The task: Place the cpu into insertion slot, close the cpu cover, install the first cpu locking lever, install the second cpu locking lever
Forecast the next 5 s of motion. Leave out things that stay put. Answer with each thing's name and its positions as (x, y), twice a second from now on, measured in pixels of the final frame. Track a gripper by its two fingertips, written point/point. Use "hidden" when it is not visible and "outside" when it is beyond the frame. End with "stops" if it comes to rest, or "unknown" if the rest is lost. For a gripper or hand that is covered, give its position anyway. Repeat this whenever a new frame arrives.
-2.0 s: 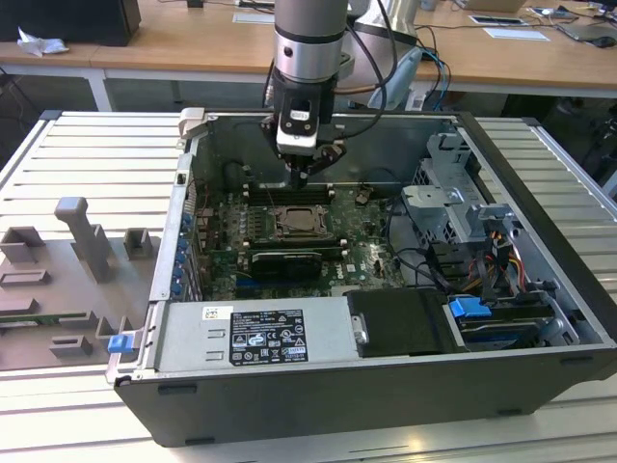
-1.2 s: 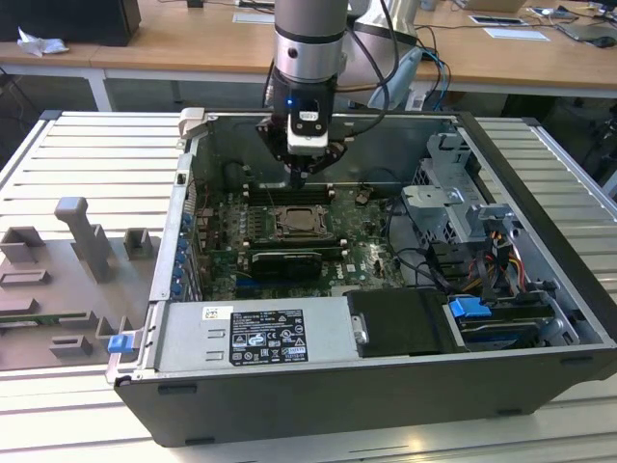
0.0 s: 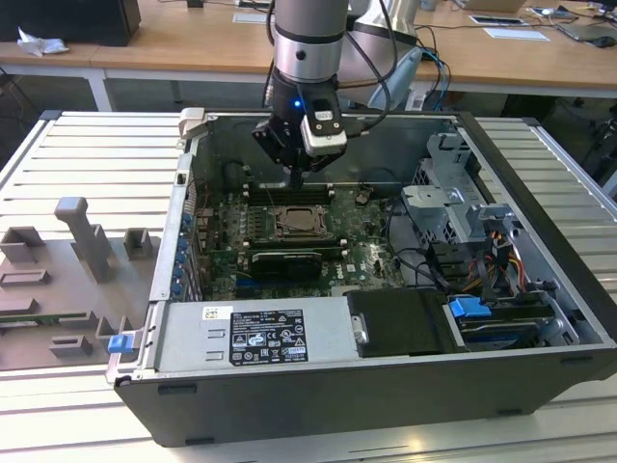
gripper: (296, 189)/(296, 189) (296, 189)/(296, 189) (296, 189)/(296, 189) (296, 189)/(295, 189) (295, 189)/(295, 189) (294, 190)/(294, 190) (288, 190)/(287, 190) (287, 192)/(287, 192) (276, 193)/(276, 193) (261, 194)/(260, 194) (256, 192)/(256, 192)

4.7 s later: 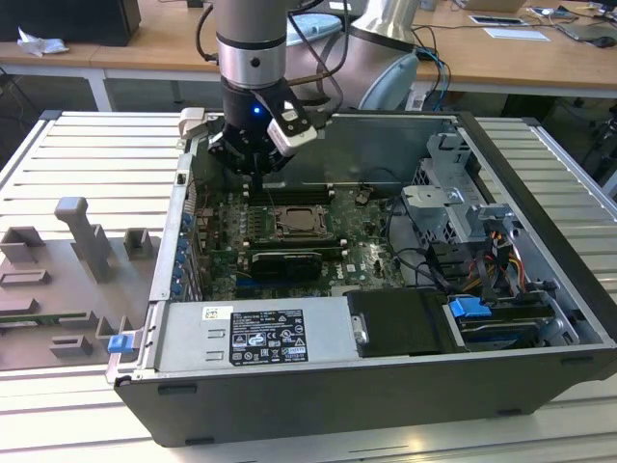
metal cpu locking lever: (270, 197) (270, 197) (270, 197) (270, 197) (270, 197) (270, 197) (270, 197) (272, 195) (275, 194) (279, 194) (294, 198)
gripper: (258, 194)/(257, 194) (256, 191)/(255, 191) (255, 189)/(255, 189) (254, 187)/(254, 187) (254, 186)/(254, 186) (256, 185)/(256, 185) (260, 186)/(259, 186) (263, 186)/(263, 186) (268, 186)/(267, 186) (275, 188)/(274, 188) (281, 189)/(281, 189)

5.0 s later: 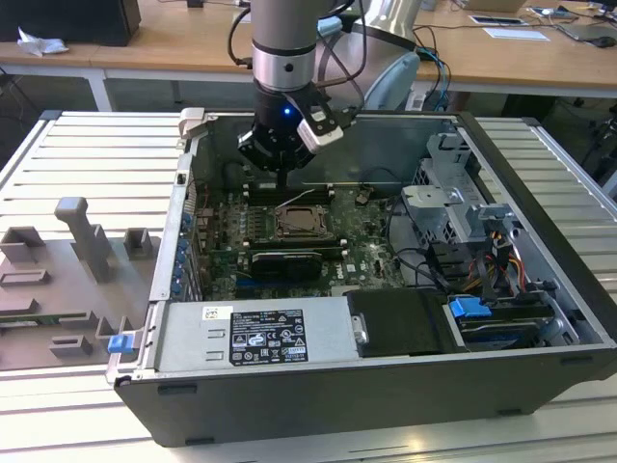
gripper: (281, 189)/(281, 189) (285, 187)/(284, 187) (287, 191)/(287, 191) (287, 193)/(287, 193) (288, 194)/(288, 194) (292, 195)/(292, 195) (293, 196)/(292, 196) (293, 195)/(292, 195) (295, 195)/(294, 195) (298, 196)/(298, 196) (305, 197)/(305, 197)

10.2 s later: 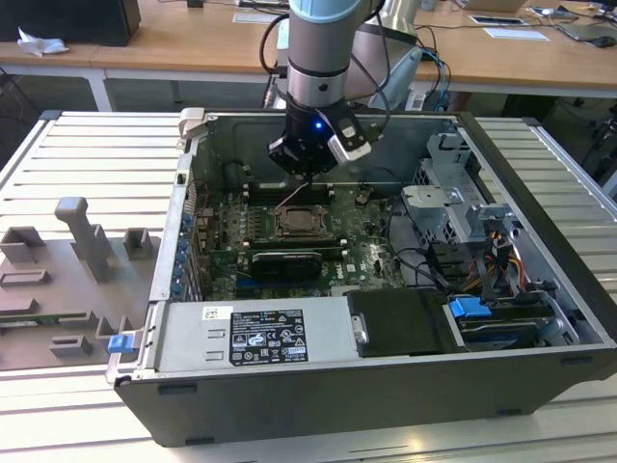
gripper: (306, 189)/(305, 189) (304, 189)/(303, 189) (300, 188)/(300, 188) (299, 185)/(298, 185) (296, 183)/(296, 183) (294, 182)/(294, 182) (294, 183)/(293, 183) (295, 189)/(295, 189) (301, 193)/(300, 193) (304, 194)/(303, 194) (306, 197)/(306, 197)

